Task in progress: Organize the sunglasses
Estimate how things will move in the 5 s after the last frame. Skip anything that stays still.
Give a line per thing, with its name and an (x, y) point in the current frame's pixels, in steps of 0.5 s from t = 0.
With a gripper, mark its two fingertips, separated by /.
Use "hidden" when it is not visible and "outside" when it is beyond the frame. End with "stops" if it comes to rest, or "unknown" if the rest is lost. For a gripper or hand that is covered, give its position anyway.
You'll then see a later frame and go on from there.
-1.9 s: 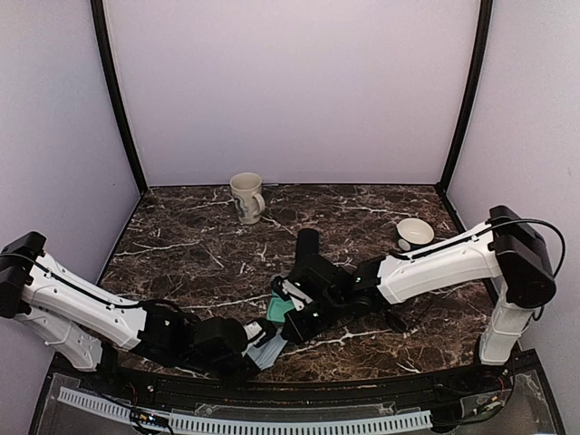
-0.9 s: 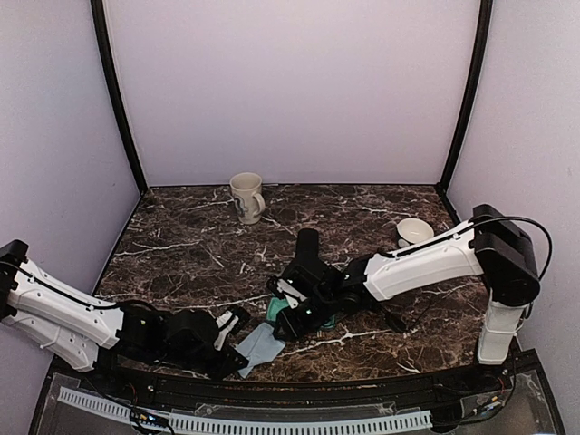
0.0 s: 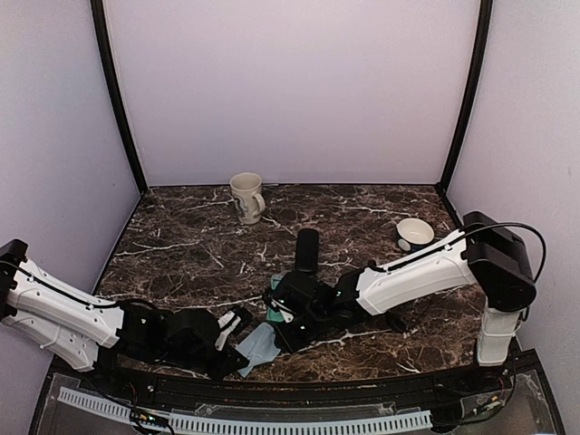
light blue cleaning cloth: (258, 347) (258, 345) (281, 342) (299, 358) (282, 354) (265, 349) (262, 349) (264, 351) stops
robot's left gripper: (246, 362)/(247, 363) (248, 359)/(249, 359) (276, 347)/(276, 348) (281, 367)/(282, 367) (252, 345)/(253, 345) (236, 337)/(237, 337) (237, 340)/(237, 340) (245, 348)/(246, 348) (247, 364)/(248, 365) (245, 368)/(246, 370) (247, 373)/(249, 376)
robot's right gripper: (277, 346)/(282, 343) (278, 341)/(278, 340) (296, 318)/(296, 318) (316, 332)/(317, 332) (290, 331)/(291, 330) (272, 317)/(272, 317) (272, 314)/(272, 314) (286, 330)/(287, 330) (285, 335)/(285, 335) (286, 340)/(287, 340) (286, 342)/(288, 342)

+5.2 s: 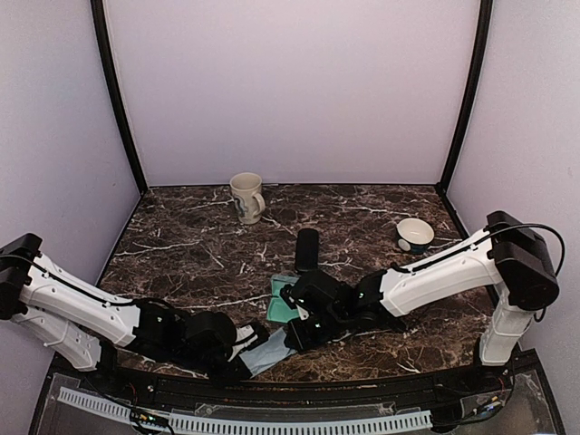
light blue cleaning cloth: (266, 353) (267, 353) (267, 354) (266, 356) (267, 355) (271, 356) (275, 356) stops
robot's left gripper: (248, 373)/(250, 377) (245, 374)/(248, 381) (240, 350)/(249, 360) (233, 349)/(245, 360) (231, 350)/(244, 360) (233, 347)/(247, 358) (244, 349)/(254, 358) (243, 350)/(255, 359) (244, 353)/(253, 359) (248, 355)/(253, 359) (252, 357)/(253, 358)
robot's right gripper: (286, 344)/(290, 343) (292, 349)/(301, 346) (283, 345)/(294, 341) (274, 349)/(284, 345) (286, 355)/(296, 352) (289, 347)/(302, 343) (290, 337)/(302, 333) (290, 335)/(303, 331) (287, 334)/(298, 330) (287, 334)/(294, 331) (290, 333)/(291, 333)

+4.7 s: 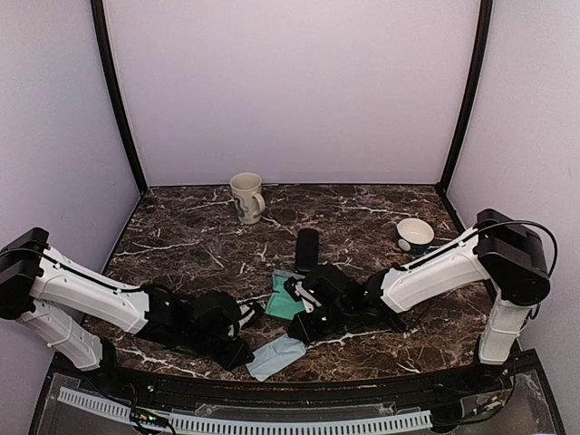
light blue cleaning cloth: (276, 356) (278, 353) (288, 338) (295, 325) (298, 318) (299, 312) stops
robot's left gripper: (249, 357)/(253, 359) (254, 355)/(255, 355) (260, 337)/(261, 337) (285, 309)/(286, 310) (281, 307)/(282, 307) (281, 297)/(282, 298) (281, 299)/(282, 300) (280, 299)/(281, 299) (280, 297)/(281, 297) (279, 295)/(282, 297) (275, 292)/(285, 299)
robot's right gripper: (289, 334)/(292, 332) (292, 329)/(293, 329) (306, 320)/(306, 320) (316, 310)/(317, 310) (322, 306)/(322, 305) (324, 302)/(324, 302) (326, 305)/(326, 304) (323, 303)/(324, 303) (323, 301)/(324, 300) (321, 300)/(324, 299) (320, 296)/(328, 295)

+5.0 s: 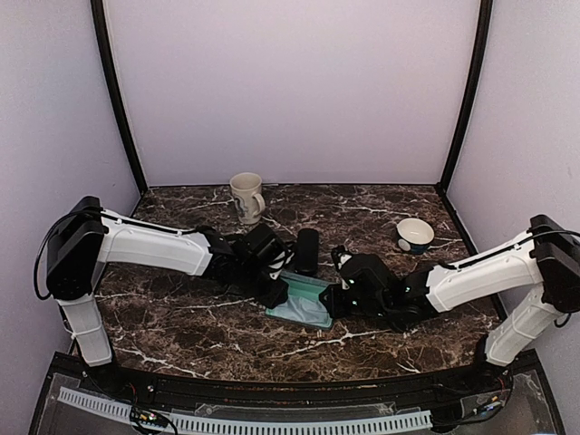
robot's left gripper: (274, 292)/(285, 299) (267, 284)/(283, 294) (273, 299)/(288, 306) (288, 305)/(302, 310) (285, 304)/(300, 311) (286, 305)/(302, 316) (279, 305)/(296, 316) (275, 302)/(293, 313) (292, 300)/(309, 310) (299, 308)/(315, 317) (304, 307)/(319, 316)
robot's right gripper: (320, 296)/(328, 295) (308, 313)/(318, 311) (306, 316)/(318, 313) (307, 313)/(321, 312) (311, 312)/(325, 312) (308, 310)/(322, 309) (304, 320)/(317, 319) (304, 320)/(317, 319) (314, 311)/(327, 312) (326, 309)/(339, 310) (327, 314)/(340, 313)

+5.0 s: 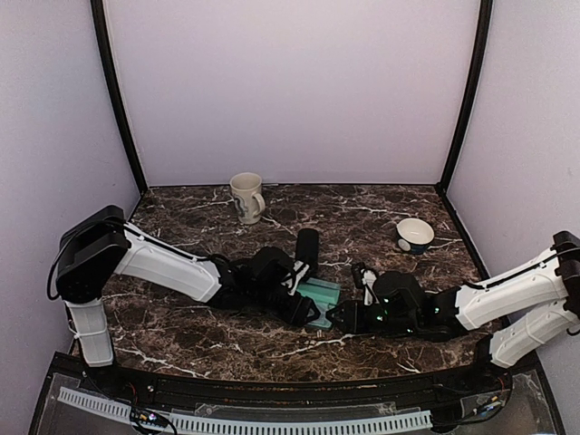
dark sunglasses: hidden (393, 306) (393, 306) (393, 306) (393, 306) (393, 308) (391, 308) (383, 291) (372, 277) (349, 280) (343, 284)
robot's left gripper: (303, 307)/(319, 316) (298, 290)/(314, 300) (283, 276)/(301, 288) (282, 278)/(301, 289) (283, 279)/(301, 291) (284, 279)/(302, 291) (283, 279)/(301, 291) (282, 277)/(300, 289) (308, 269)/(324, 287) (322, 265)/(332, 295) (320, 270)/(330, 303)
robot's right gripper: (327, 314)/(340, 314) (348, 298)/(363, 299) (407, 292)/(426, 297) (418, 311)/(436, 317) (408, 315)/(421, 319) (411, 316)/(416, 317) (411, 309)/(412, 309) (408, 294)/(409, 294) (395, 273)/(396, 273) (367, 275)/(368, 275) (360, 277)/(361, 276)

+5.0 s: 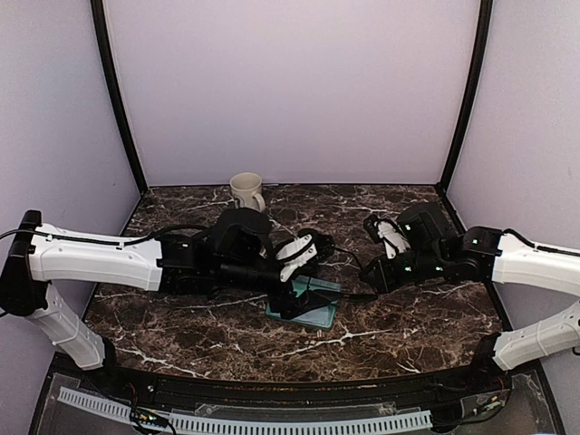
dark sunglasses: (343, 284) (342, 283) (342, 284) (341, 286) (340, 288) (340, 289) (339, 287) (338, 289) (336, 296) stops
robot's left gripper: (318, 268)/(328, 302) (310, 263)/(323, 300) (322, 278)/(331, 311) (334, 281)/(340, 312) (335, 286)/(339, 308) (335, 291)/(338, 306) (325, 280)/(335, 321) (305, 275)/(318, 295) (310, 288)/(313, 307) (311, 293)/(313, 308) (311, 302)/(312, 311)
robot's right gripper: (360, 276)/(361, 276) (359, 275)/(359, 275) (358, 275)/(359, 275) (355, 278)/(356, 278) (353, 281)/(354, 281) (354, 282)/(355, 282) (357, 279)/(358, 279) (358, 279)/(359, 279) (353, 287)/(354, 287) stops

